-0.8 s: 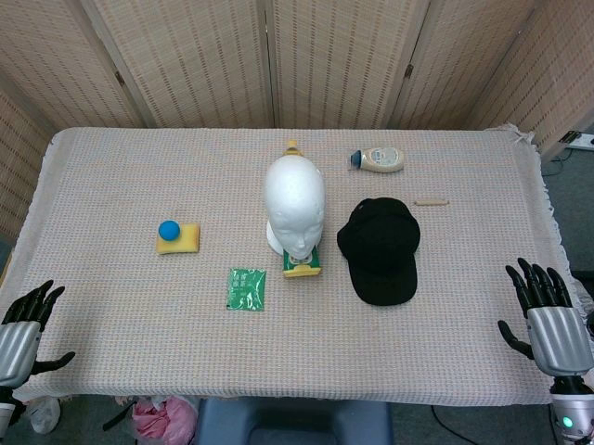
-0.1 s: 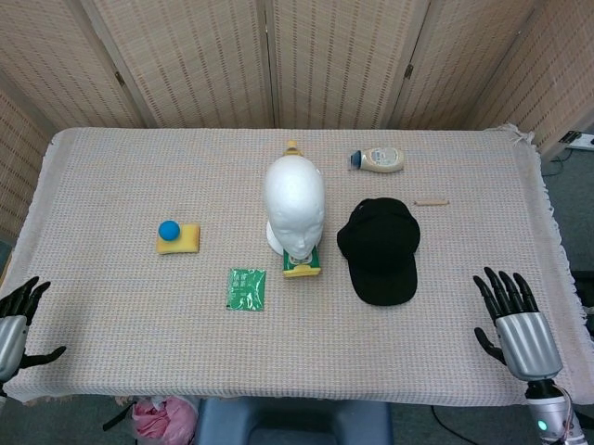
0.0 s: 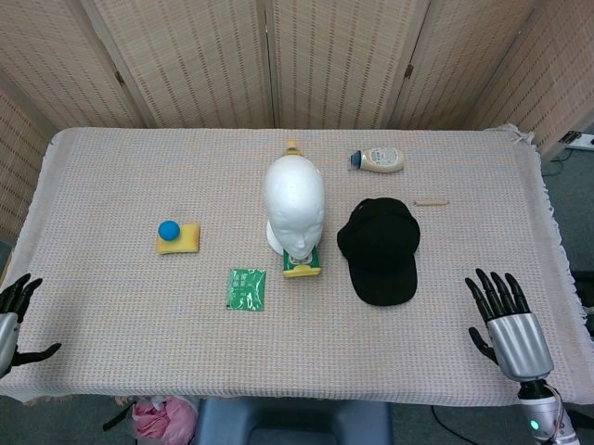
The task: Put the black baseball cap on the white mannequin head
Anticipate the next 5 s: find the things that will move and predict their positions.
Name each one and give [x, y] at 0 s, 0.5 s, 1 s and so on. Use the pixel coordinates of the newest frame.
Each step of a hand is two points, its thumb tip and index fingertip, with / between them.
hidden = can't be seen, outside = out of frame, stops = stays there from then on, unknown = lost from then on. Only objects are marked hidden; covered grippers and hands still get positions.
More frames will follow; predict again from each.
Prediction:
black baseball cap: [380, 249] [380, 249] [380, 249] [380, 249] [380, 249] [379, 246] [382, 236] [400, 215] [401, 181] [373, 141] [338, 122]
left robot hand: [61, 344]/[42, 279] [44, 334]/[20, 270] [30, 325]/[4, 264] [21, 321]/[0, 263] [11, 323]/[0, 264] [4, 325]/[0, 266] outside [3, 327]/[0, 268] [4, 328]/[0, 269] [4, 328]/[0, 269] outside
right robot hand: [471, 328]/[466, 279] [435, 326]/[428, 291] [409, 322]/[400, 294] [397, 314]/[389, 285] [389, 306]/[383, 277] [386, 297]/[381, 275] [393, 281]/[391, 264] [423, 250]/[424, 238] [428, 221]/[427, 208] [395, 187]/[391, 174] [346, 168]/[340, 156]

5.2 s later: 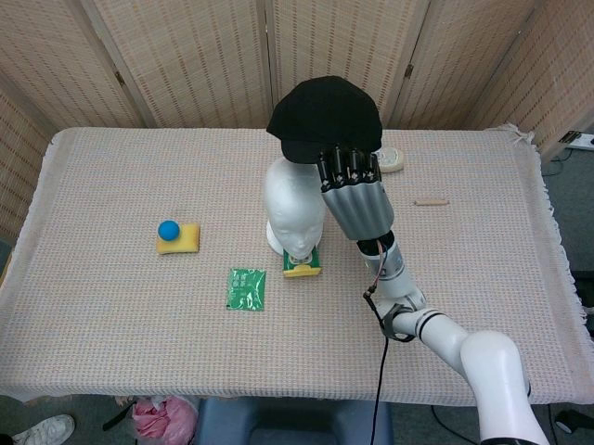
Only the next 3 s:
black baseball cap: [327, 121] [289, 147] [289, 174] [289, 197] [294, 202] [295, 202] [299, 212]
right robot hand: [329, 165]/[321, 154] [296, 187]/[287, 176] [298, 220]/[289, 210] [297, 248]/[287, 240] [300, 252]/[290, 243] [307, 251]/[296, 236] [310, 250]/[294, 229]

